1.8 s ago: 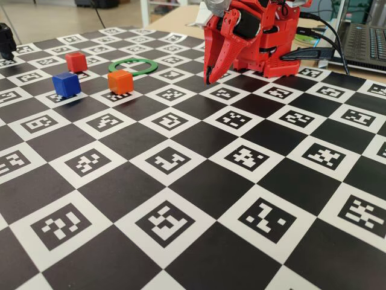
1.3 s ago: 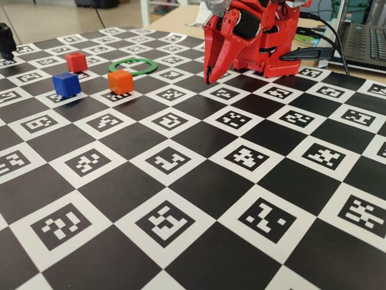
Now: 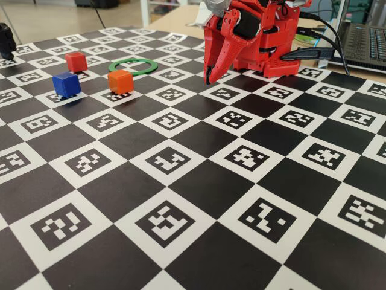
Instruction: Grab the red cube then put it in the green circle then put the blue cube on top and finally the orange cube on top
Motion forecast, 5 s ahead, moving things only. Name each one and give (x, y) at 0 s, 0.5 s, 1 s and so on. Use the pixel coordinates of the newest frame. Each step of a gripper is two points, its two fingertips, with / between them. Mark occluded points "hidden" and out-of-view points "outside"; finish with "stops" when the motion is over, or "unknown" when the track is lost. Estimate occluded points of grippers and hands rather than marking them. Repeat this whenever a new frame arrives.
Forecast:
red robot gripper: (210, 83)/(206, 83) (211, 84)/(207, 83) (211, 84)/(207, 83) (212, 77)/(208, 77) (213, 43)/(210, 42) outside (76, 17)/(109, 13) (62, 47)/(99, 41) (53, 63)/(91, 58) (51, 66)/(91, 63) (54, 63)/(91, 60)

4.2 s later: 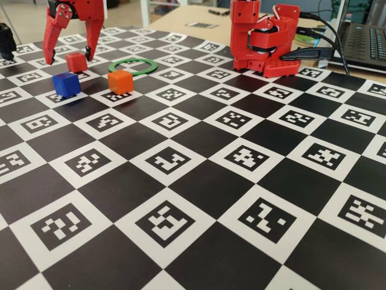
red cube: (77, 62) (77, 62) (77, 56) (77, 49) (77, 42) (109, 18) (128, 23) (136, 47) (136, 52) (135, 57) (136, 59)
red robot gripper: (50, 65)/(89, 60) (52, 68)/(92, 64) (56, 60)/(91, 57) (60, 53)/(89, 51) (65, 45)/(87, 44) (98, 22)/(117, 19) (117, 27)/(134, 22) (127, 53)/(142, 44) (126, 57)/(142, 49) (125, 62)/(141, 53) (126, 64)/(142, 56)

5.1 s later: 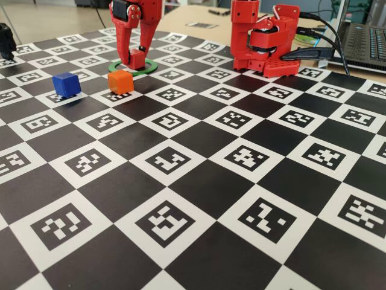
blue cube: (67, 85) (67, 85) (67, 85) (67, 85) (67, 85) (67, 85) (67, 85) (67, 85) (67, 85) (67, 85) (69, 64)
red robot gripper: (126, 65)/(142, 57) (126, 65)/(142, 57) (115, 52)/(137, 46) (104, 39)/(132, 35) (67, 31)/(106, 30) (37, 41)/(85, 39) (35, 71)/(83, 65) (38, 87)/(85, 80) (39, 95)/(85, 87) (36, 97)/(82, 89) (41, 75)/(81, 68)

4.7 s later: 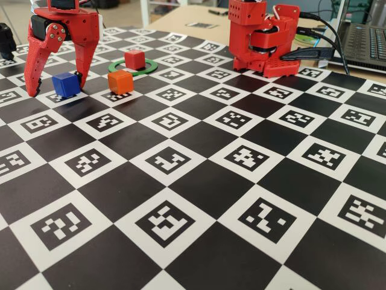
blue cube: (66, 85) (70, 50) (74, 15) (114, 17) (132, 35) (133, 37) (130, 31) (133, 33) (136, 39) stops
red robot gripper: (33, 97)/(80, 89) (46, 60)/(82, 54) (60, 23)/(84, 20) (102, 25)/(122, 20) (122, 44)/(140, 38) (122, 45)/(140, 40) (119, 39)/(137, 34) (122, 41)/(140, 36) (126, 47)/(142, 42) stops

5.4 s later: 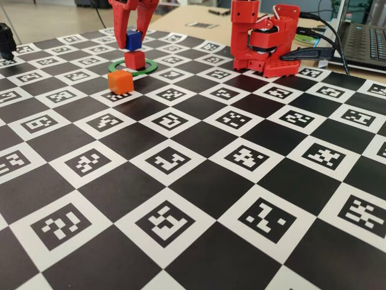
orange cube: (121, 82) (121, 82) (121, 82) (121, 82) (121, 82) (121, 82) (121, 82) (121, 82) (121, 82) (121, 82) (123, 74)
red robot gripper: (122, 48)/(139, 43) (125, 51)/(142, 45) (124, 52)/(142, 46) (121, 54)/(143, 47) (116, 37)/(142, 33) (95, 7)/(131, 7) (101, 55)/(139, 48) (103, 83)/(139, 76) (99, 90)/(136, 83) (99, 89)/(133, 82) (110, 80)/(132, 74)

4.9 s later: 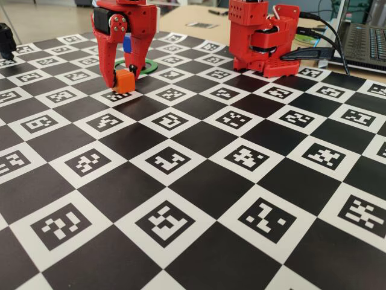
orange cube: (124, 82) (120, 45) (119, 21) (121, 14) (125, 15) (129, 17) (134, 22) (133, 24) (132, 26) stops
red robot gripper: (111, 88)/(133, 81) (107, 50)/(130, 44) (107, 25)/(128, 20) (111, 18)/(130, 13) (116, 19)/(133, 14) (121, 21)/(137, 15) (127, 27)/(142, 19) (125, 28)/(141, 21) (123, 30)/(140, 23) (121, 30)/(140, 24) (118, 31)/(140, 24)

